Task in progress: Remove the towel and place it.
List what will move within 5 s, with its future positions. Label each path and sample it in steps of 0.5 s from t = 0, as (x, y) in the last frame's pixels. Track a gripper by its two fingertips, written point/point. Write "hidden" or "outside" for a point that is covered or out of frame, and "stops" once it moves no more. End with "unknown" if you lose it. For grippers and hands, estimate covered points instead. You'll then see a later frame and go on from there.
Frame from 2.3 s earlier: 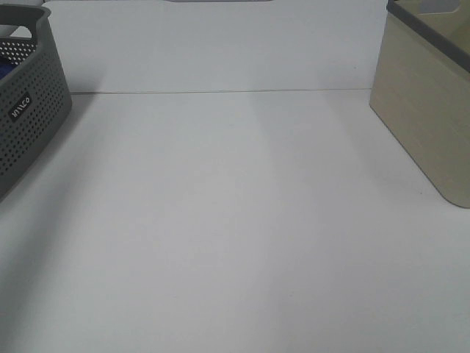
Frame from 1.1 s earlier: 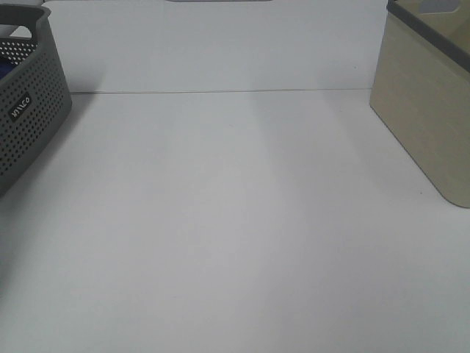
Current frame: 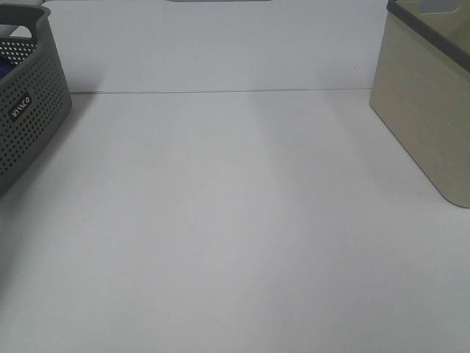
blue towel: (4, 68) (4, 68) (5, 63) (6, 58) (23, 60) (42, 63) (60, 67) (69, 72) (73, 73) (75, 74) (77, 74)
right gripper: outside outside outside outside outside outside (284, 114)/(291, 75) (179, 115)/(189, 79) (146, 108)/(162, 72) (117, 113)/(142, 74) (111, 129)/(140, 96)

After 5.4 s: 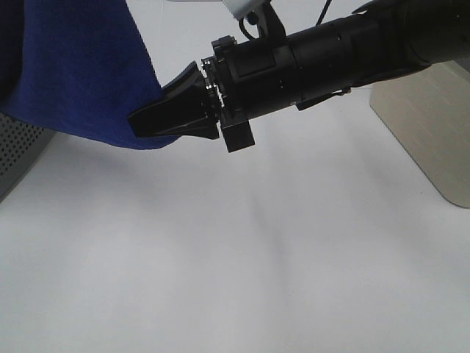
blue towel: (79, 74) (83, 75) (100, 62) (128, 46) (176, 61) (235, 81) (226, 75) (217, 69) (209, 53) (227, 54) (232, 64)
right gripper: (130, 124)/(142, 112) (135, 121)/(140, 117) (188, 96)/(191, 91) (247, 44)/(249, 39) outside outside outside outside outside outside outside

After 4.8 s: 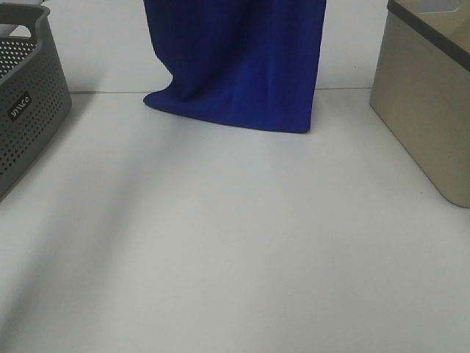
blue towel: (238, 63) (222, 65) (197, 71) (185, 81) (188, 93) (209, 125) (217, 182) (213, 221) (213, 233) (213, 246) (213, 252)
left gripper: outside outside outside outside outside (21, 85)/(26, 78) (31, 220)/(39, 209) (25, 303)/(34, 291) outside outside outside
right gripper: outside outside outside outside outside (368, 87)/(361, 80) (407, 193)/(398, 183) (417, 257)/(408, 246) outside outside outside

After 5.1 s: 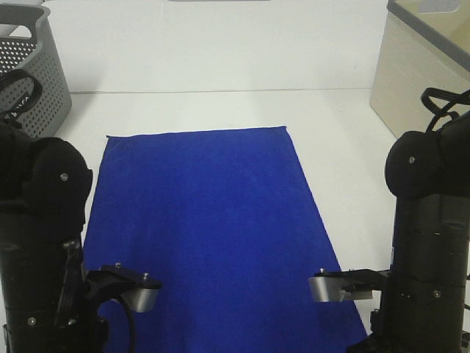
left gripper: outside outside outside outside (78, 253)/(120, 277) (64, 189)/(105, 200) (49, 144)/(89, 143) (68, 145)/(103, 143) (76, 151)/(109, 149) (81, 152)/(114, 149) (90, 152)/(122, 149)
right gripper: outside outside outside outside (359, 242)/(320, 242) (355, 161)/(315, 159) (338, 88)/(300, 84) (323, 100)/(288, 99) (316, 122)/(277, 119) (314, 137)/(275, 133) (312, 140)/(273, 137)

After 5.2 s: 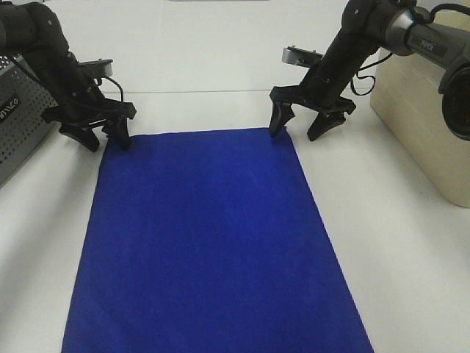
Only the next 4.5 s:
blue towel: (213, 252) (213, 252) (213, 252) (213, 249) (213, 241) (204, 226) (198, 218) (197, 216) (197, 220) (197, 223)
left gripper: (94, 152)/(126, 150) (113, 149)/(144, 151) (125, 149)/(146, 152) (134, 147)/(138, 147) (131, 129)/(135, 129) (141, 92)/(146, 91) (153, 70)/(158, 68) (157, 79)/(161, 77) (158, 89)/(162, 86) (159, 98)/(164, 96)
right gripper: (311, 140)/(272, 137) (290, 140)/(255, 140) (275, 139)/(255, 142) (271, 133)/(267, 134) (270, 110)/(266, 110) (272, 89)/(267, 89) (273, 71)/(269, 70) (272, 67)/(267, 66) (269, 76)/(265, 74) (267, 84)/(263, 82)

